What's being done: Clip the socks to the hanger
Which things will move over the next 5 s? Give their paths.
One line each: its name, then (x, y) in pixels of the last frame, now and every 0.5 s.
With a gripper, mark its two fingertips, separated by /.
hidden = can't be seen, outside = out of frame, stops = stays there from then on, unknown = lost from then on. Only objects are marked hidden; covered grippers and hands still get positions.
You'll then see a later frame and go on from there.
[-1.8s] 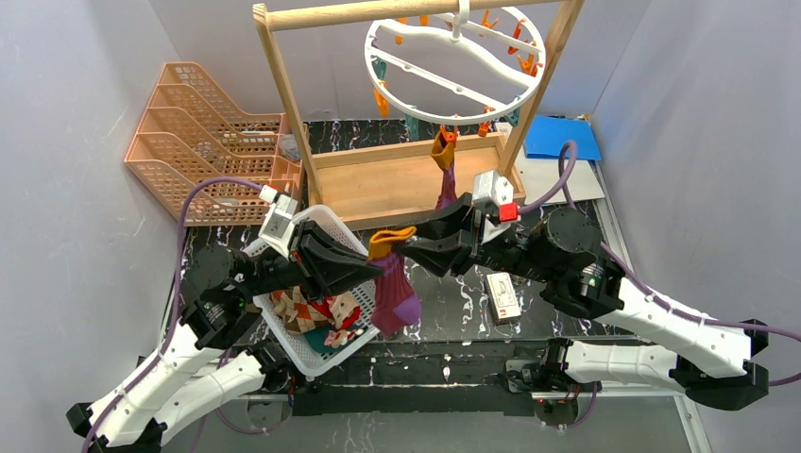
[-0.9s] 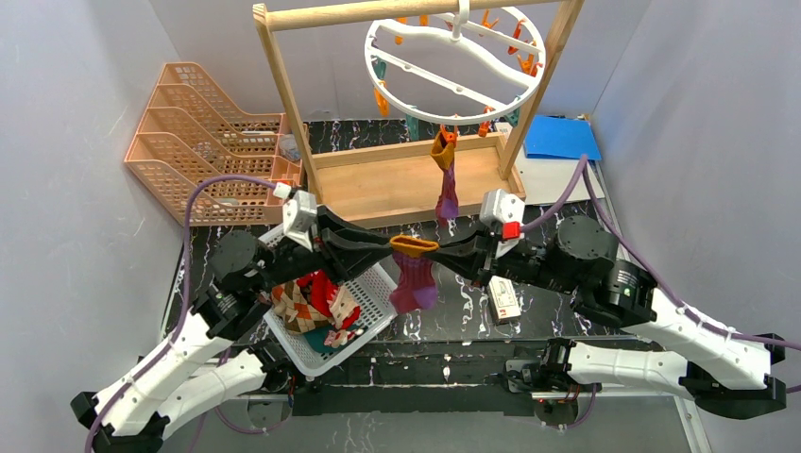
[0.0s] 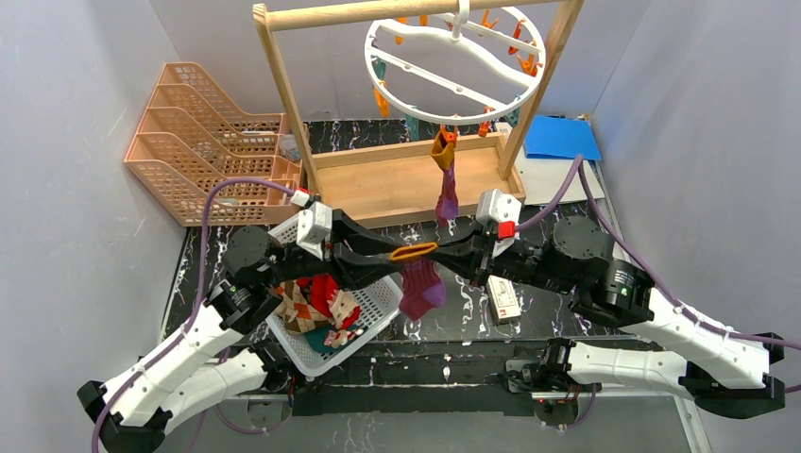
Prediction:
purple sock with orange cuff: (419, 280) (409, 282) (408, 286) (412, 290) (412, 290) (410, 289) (409, 284) (424, 245) (423, 238) stops
robot's left gripper: (402, 246)/(404, 262) (406, 252)/(406, 255) (406, 257)/(406, 260) (405, 259)/(406, 262) (405, 259)/(406, 262) (403, 260)/(403, 263) (401, 250)/(402, 256) (385, 211)/(398, 237) (398, 190)/(414, 218) (402, 189)/(414, 212) (403, 191)/(413, 209)
robot's right gripper: (421, 248)/(421, 248) (415, 252)/(415, 252) (415, 267)/(421, 245) (411, 254)/(422, 220) (404, 252)/(413, 231) (405, 251)/(412, 236) (408, 240)/(408, 240) (423, 208)/(423, 208) (423, 196)/(423, 196) (416, 195)/(416, 195) (410, 193)/(410, 193)

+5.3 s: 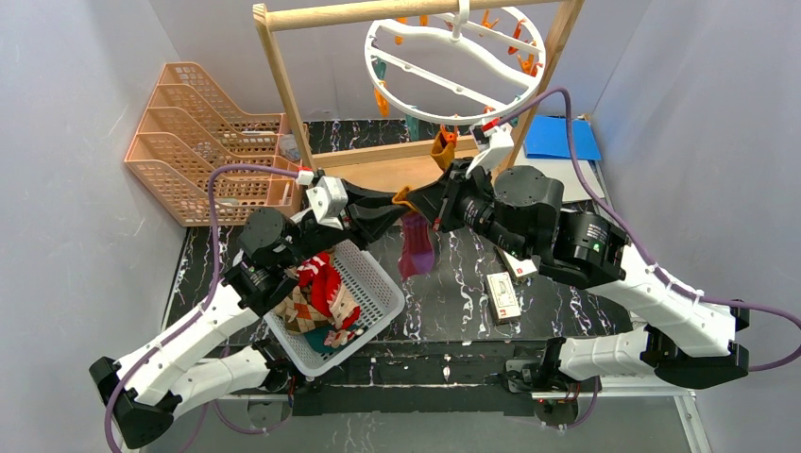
purple sock with orange cuff: (416, 235) (409, 233) (415, 233) (435, 223) (450, 216) (457, 212) (460, 209) (460, 206) stops
robot's left gripper: (407, 195)/(411, 202) (405, 201)/(407, 204) (411, 201)/(412, 203) (441, 186)/(442, 188) (448, 189)/(449, 191) (460, 183)/(462, 185) (461, 177)/(463, 179) (460, 172)/(462, 174) stops
robot's right gripper: (409, 193)/(409, 193) (423, 191)/(423, 191) (440, 193)/(464, 187) (482, 185)/(510, 179) (500, 199)/(525, 198) (499, 182)/(519, 189) (515, 125)/(539, 131) (494, 147)/(516, 146) (492, 147)/(518, 132) (480, 143)/(503, 124) (477, 139)/(498, 118)

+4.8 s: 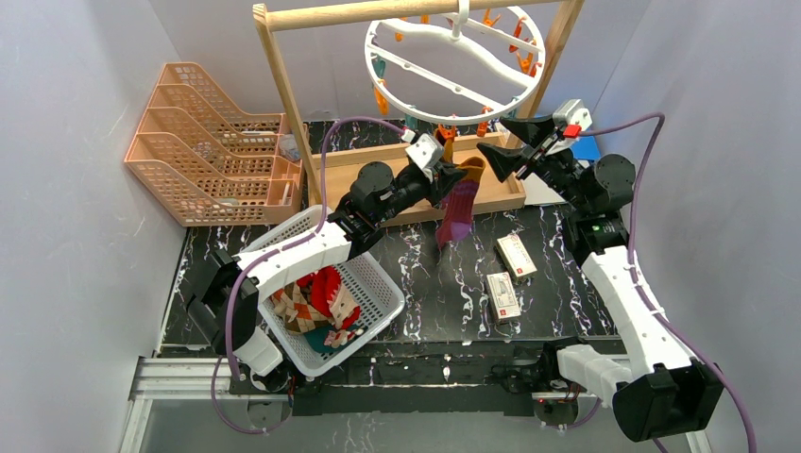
purple sock with orange cuff: (459, 200) (459, 200) (458, 200) (458, 200) (458, 201) (457, 200) (449, 192) (436, 189) (433, 188) stops
purple sock with orange cuff: (446, 173) (446, 173) (444, 173) (442, 170) (439, 170) (436, 169) (426, 165) stops
white round clip hanger: (454, 64) (454, 64) (454, 64) (459, 63) (458, 63) (457, 62) (447, 56) (431, 56) stops
robot's left gripper: (465, 169)/(466, 170) (464, 168)/(466, 170) (464, 168)/(465, 169) (464, 168)/(465, 169) (463, 168)/(465, 170) (462, 170)/(464, 172) (459, 170)/(461, 172) (444, 156)/(446, 158) (431, 150)/(433, 151) (425, 154)/(427, 155) (424, 154)/(427, 155)
robot's right gripper: (480, 140)/(502, 119) (474, 139)/(493, 118) (469, 136)/(485, 117) (468, 134)/(483, 114) (470, 128)/(482, 114) (471, 127)/(478, 117) (464, 126)/(470, 119) (455, 114)/(462, 112) (444, 119)/(452, 118) stops

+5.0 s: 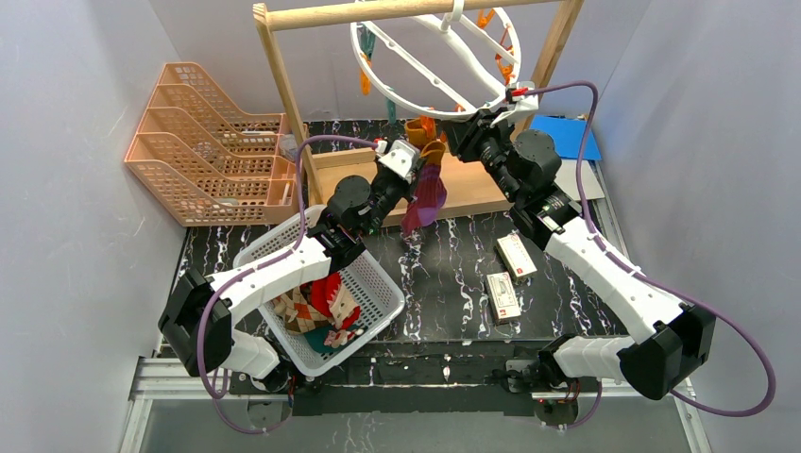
purple sock with orange cuff: (427, 189) (429, 188) (428, 186) (428, 186) (427, 185) (427, 184) (428, 183) (427, 183) (429, 184) (435, 185) (443, 185)
white round clip hanger: (436, 54) (436, 55) (434, 55) (434, 55) (433, 55) (433, 55) (432, 55) (429, 54) (444, 56) (455, 59) (457, 60)
robot's right gripper: (445, 120)/(454, 120) (444, 121)/(453, 121) (444, 123)/(452, 122) (443, 123)/(451, 122) (442, 123)/(451, 122) (441, 122)/(450, 122) (441, 123)/(450, 122) (439, 122)/(447, 122) (431, 130)/(453, 130) (437, 130)/(467, 130) (466, 161)/(497, 159)

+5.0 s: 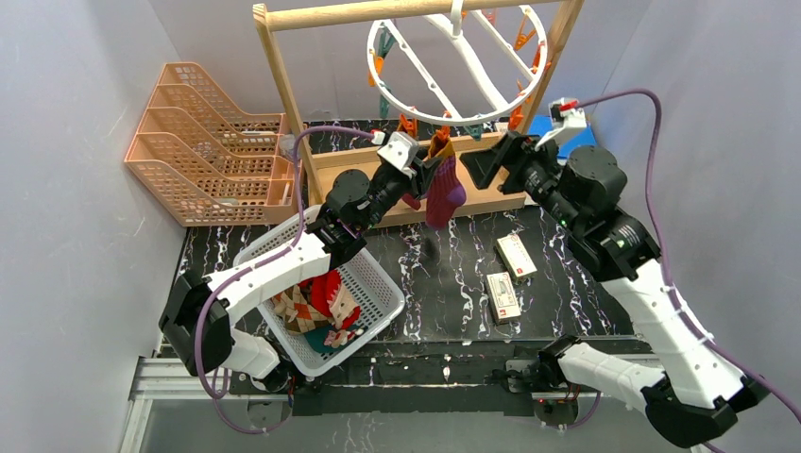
purple sock with orange cuff: (443, 185) (449, 188) (455, 188) (461, 185) (466, 184) (472, 183) (476, 182) (479, 179) stops
purple sock with orange cuff: (409, 168) (418, 170) (424, 175) (430, 178) (435, 179) (440, 180) (444, 180) (447, 180) stops
red sock with beige cuff: (334, 298) (334, 298) (334, 298) (334, 298) (334, 298) (334, 298) (334, 298) (338, 290) (348, 272) (355, 281) (367, 293)
robot's left gripper: (432, 148)/(442, 155) (421, 145)/(441, 159) (346, 174)/(386, 197) (309, 222)/(349, 226) (265, 236)/(308, 231) (257, 246)/(298, 239) (232, 236)/(279, 236) (211, 238)/(260, 243) (232, 239)/(279, 245) (309, 232)/(343, 262) (347, 239)/(372, 275)
robot's right gripper: (463, 153)/(494, 151) (469, 190)/(497, 187) (484, 217)/(510, 208) (431, 237)/(455, 231) (349, 304)/(371, 288) (323, 300)/(343, 288) (335, 301)/(354, 292) (352, 294)/(352, 294) (356, 273)/(356, 273) (372, 274)/(372, 274) (374, 267)/(374, 267)

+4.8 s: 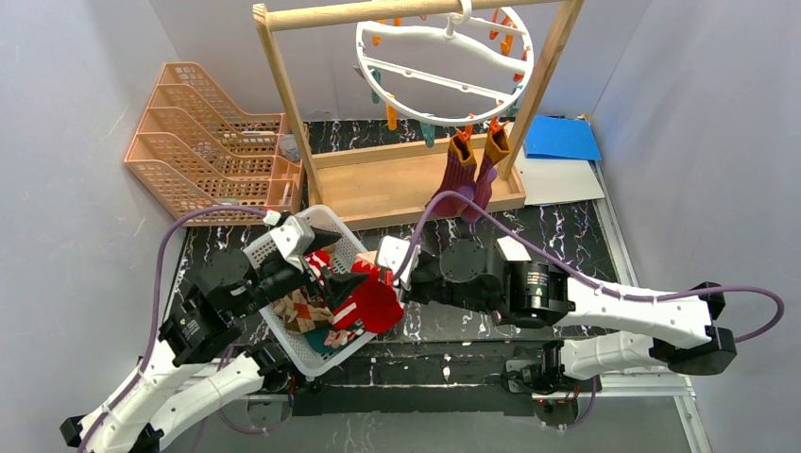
red sock with beige cuff: (373, 298) (358, 286) (364, 279) (360, 278) (331, 270) (316, 263) (325, 274) (333, 279) (367, 261) (374, 278) (389, 278)
robot's left gripper: (343, 236)/(370, 272) (348, 242)/(373, 272) (355, 245)/(372, 255) (360, 247)/(362, 248) (316, 243)/(319, 244) (311, 246)/(314, 248) (323, 254)/(325, 257) (330, 259)/(332, 262) (324, 247)/(344, 274) (333, 246)/(353, 274) (348, 253)/(363, 283)
robot's right gripper: (381, 270)/(381, 270) (370, 262)/(370, 262) (372, 250)/(372, 250) (372, 262)/(374, 250) (367, 272)/(378, 239) (349, 252)/(358, 241) (331, 243)/(339, 245) (327, 233)/(327, 233) (349, 229)/(349, 229) (359, 249)/(359, 249) (376, 254)/(376, 254)

